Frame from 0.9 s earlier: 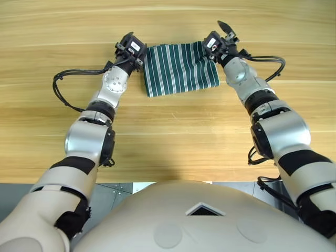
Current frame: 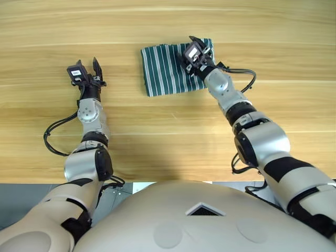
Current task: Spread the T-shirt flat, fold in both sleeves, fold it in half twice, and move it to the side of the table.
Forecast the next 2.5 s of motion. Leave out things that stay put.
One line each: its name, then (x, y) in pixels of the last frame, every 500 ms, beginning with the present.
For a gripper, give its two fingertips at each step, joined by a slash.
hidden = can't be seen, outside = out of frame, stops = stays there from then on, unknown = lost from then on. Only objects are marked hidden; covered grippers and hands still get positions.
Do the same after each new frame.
folded green striped T-shirt: (180, 68) (235, 54) (319, 85) stops
left gripper: (80, 60)/(94, 57) (85, 59)/(99, 57) (75, 61)/(90, 58) (86, 61)/(104, 58) (98, 61)/(119, 59) (109, 61)/(134, 60)
right gripper: (177, 54)/(190, 36) (246, 51)/(250, 49) (329, 86)/(333, 85) (285, 77)/(294, 74) (241, 69)/(254, 64) (196, 61)/(214, 53)

